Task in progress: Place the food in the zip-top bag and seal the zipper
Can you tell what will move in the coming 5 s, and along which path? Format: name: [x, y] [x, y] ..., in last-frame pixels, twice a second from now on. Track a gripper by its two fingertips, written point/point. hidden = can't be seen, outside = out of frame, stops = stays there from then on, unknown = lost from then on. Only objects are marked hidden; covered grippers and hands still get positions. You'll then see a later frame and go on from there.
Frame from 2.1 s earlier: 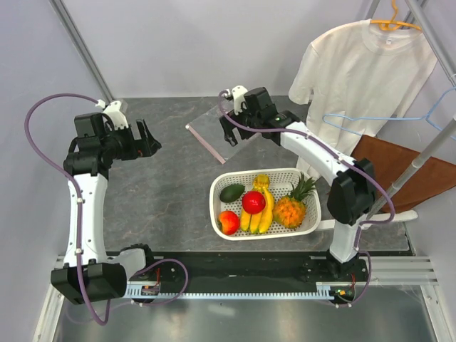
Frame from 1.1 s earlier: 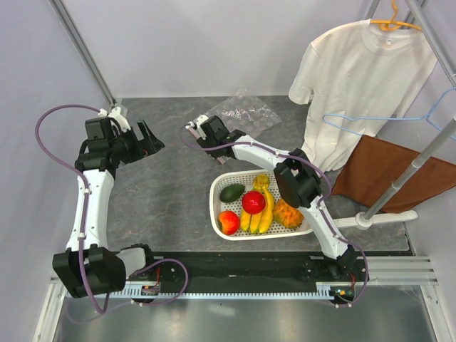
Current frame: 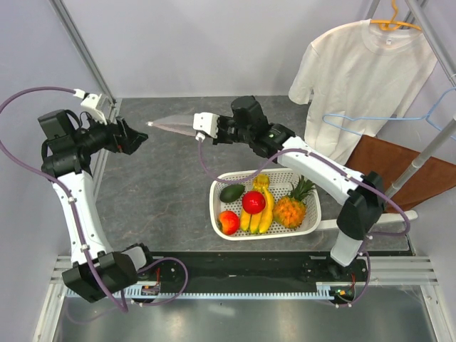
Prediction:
clear zip-top bag: [187, 125] [194, 154] [192, 156] [183, 160] [165, 164] [145, 173] [164, 180] [167, 177] [172, 175] [183, 171] [184, 170]
left gripper: [148, 136]/[140, 142] [182, 166]/[168, 176] [189, 172]/[176, 178] [186, 166]/[177, 171] [172, 163]/[169, 165] [159, 161]/[157, 163] [187, 168]/[185, 170] [193, 166]/[192, 167] [190, 164]/[189, 166] [182, 160]/[180, 162] [183, 164]/[181, 166]
right gripper: [212, 138]/[212, 135] [211, 166]/[212, 164] [213, 169]/[214, 166] [209, 173]/[207, 158] [208, 174]/[195, 138] [219, 162]/[200, 145] [212, 166]/[198, 161] [202, 167]/[194, 164] [204, 165]/[200, 163] [216, 163]/[214, 161] [209, 166]/[208, 164]

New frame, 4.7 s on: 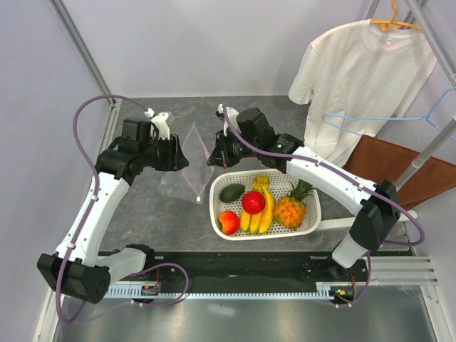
clear zip-top bag: [186, 168] [182, 172] [189, 184] [195, 195] [193, 195] [191, 195] [189, 194] [187, 194] [186, 194] stops
yellow banana bunch: [258, 207] [258, 207] [258, 207] [258, 207] [258, 209] [258, 211] [258, 212] [257, 214] [257, 215] [257, 217] [256, 211]
red apple: [253, 202] [253, 202] [253, 202] [253, 202] [252, 204] [252, 206] [251, 207] [251, 209] [250, 210] [250, 212] [248, 206]
white perforated basket: [265, 204] [265, 204] [265, 204] [265, 204] [265, 205] [265, 207] [265, 209] [265, 210] stops
left gripper: [189, 164]/[187, 166] [177, 163]/[175, 165] [185, 173]/[184, 175] [194, 182]/[193, 185] stops
right gripper: [208, 165]/[207, 163] [211, 167]/[209, 165] [221, 175]/[226, 175] [230, 183]/[243, 184] [236, 184]/[249, 185] [242, 186]/[254, 186] [248, 187]/[260, 186] [254, 188]/[266, 187] [260, 189]/[271, 188] [264, 191]/[275, 189] [261, 185]/[266, 185]

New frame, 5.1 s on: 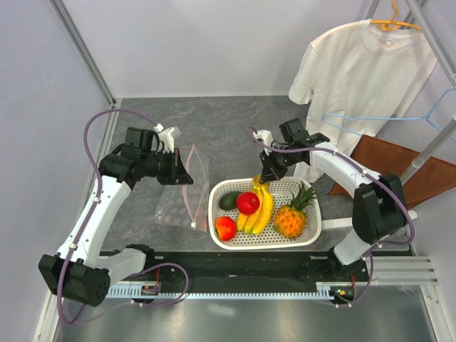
clear zip-top bag: [184, 194] [184, 193] [182, 191] [173, 188] [173, 183] [172, 181] [171, 180] [170, 180] [169, 183] [175, 183] [183, 178]
yellow banana bunch: [256, 208] [262, 192] [258, 178] [224, 150] [212, 143] [212, 143] [215, 137] [212, 140] [208, 154] [201, 158] [191, 170]
red apple: [247, 203] [241, 190] [244, 191] [265, 196] [270, 197] stops
left gripper: [193, 182]/[192, 184] [193, 181]/[192, 184] [191, 180]/[190, 182] [188, 176]/[187, 178] [185, 166]/[183, 168] [185, 162]/[183, 164] [188, 161]/[185, 163] [187, 161]/[185, 163] [188, 159]/[186, 161] [194, 154]/[192, 156] [199, 148]/[198, 150]
right gripper: [260, 182]/[264, 182] [268, 166]/[272, 168] [268, 153]/[272, 155] [243, 127]/[247, 130] [230, 124]/[233, 127] [228, 126]/[231, 130] [232, 120]/[236, 125] [225, 123]/[229, 127] [206, 141]/[211, 144] [198, 143]/[202, 146] [204, 145]/[211, 151]

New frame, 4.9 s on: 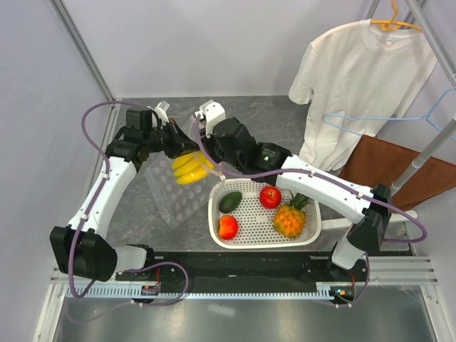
clear zip-top bag: [181, 180] [193, 173] [199, 171] [193, 168] [190, 172] [196, 177] [194, 174] stops
yellow banana bunch: [192, 165] [184, 193] [193, 191] [196, 182] [192, 190] stops
left gripper: [199, 148]/[197, 150] [201, 149]/[199, 151] [194, 154]/[193, 157] [173, 152]/[171, 154] [171, 156]/[170, 158] [182, 165]/[180, 167] [182, 161]/[182, 163] stops
right gripper: [202, 146]/[207, 150] [213, 142]/[228, 156] [218, 158]/[224, 162] [213, 156]/[215, 158] [207, 160]/[210, 162] [221, 169]/[237, 174] [272, 190]/[288, 201] [294, 190]/[311, 188] [295, 193]/[312, 196] [289, 192]/[307, 197] [291, 187]/[301, 191]

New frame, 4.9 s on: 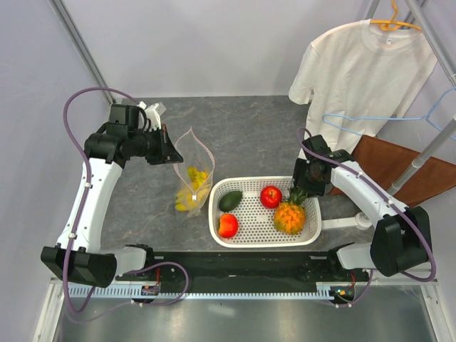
yellow banana bunch: [192, 190] [192, 190] [192, 190] [192, 191] [192, 194] [192, 194] [188, 194] [185, 192] [186, 189] [186, 188] [190, 176]
toy pineapple: [291, 211] [284, 190] [253, 162] [201, 147] [203, 150] [207, 155] [206, 166] [203, 172] [203, 170] [203, 173] [199, 176]
left gripper: [183, 160]/[182, 162] [184, 161]/[183, 163] [185, 162]/[185, 165] [186, 162]/[185, 165] [190, 161]/[189, 163] [192, 160]/[191, 162] [195, 157]/[194, 159] [195, 154]/[194, 156] [192, 154]/[192, 156] [191, 155]/[190, 157] [178, 152]/[177, 154]
right gripper: [292, 191]/[303, 195] [288, 167]/[294, 171] [260, 137]/[263, 141] [203, 127]/[207, 130] [202, 132]/[207, 137] [204, 138]/[209, 142] [202, 147]/[207, 150] [205, 152]/[213, 160] [216, 155]/[228, 164] [221, 163]/[228, 167] [214, 159]/[217, 161]

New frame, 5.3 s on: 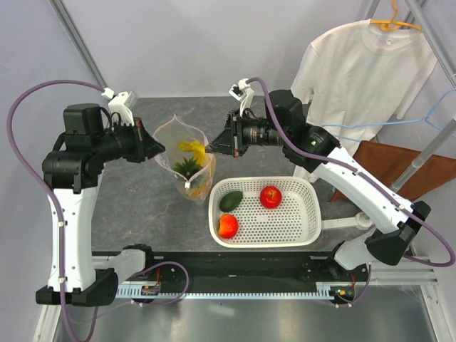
clear zip-top bag: [187, 160] [186, 171] [187, 177] stops
yellow banana bunch: [195, 158] [190, 172] [190, 181] stops
toy pineapple: [194, 179] [187, 189] [187, 194] stops
red apple: [270, 197] [270, 197] [270, 197] [270, 197] [269, 198] [264, 181] [250, 159] [197, 137] [197, 164] [197, 170] [197, 171]
left gripper: [165, 148]/[164, 150] [169, 158]/[168, 160] [173, 163]/[172, 165] [174, 162]/[174, 165] stops
right gripper: [205, 148]/[207, 151] [224, 157]/[234, 162] [247, 168]/[264, 172] [269, 199]/[282, 192] [264, 206]/[280, 197] [258, 187]/[273, 187] [243, 163]/[257, 173] [185, 138]/[208, 151] [186, 154]/[204, 164] [242, 200]/[255, 207] [241, 222]/[254, 227]

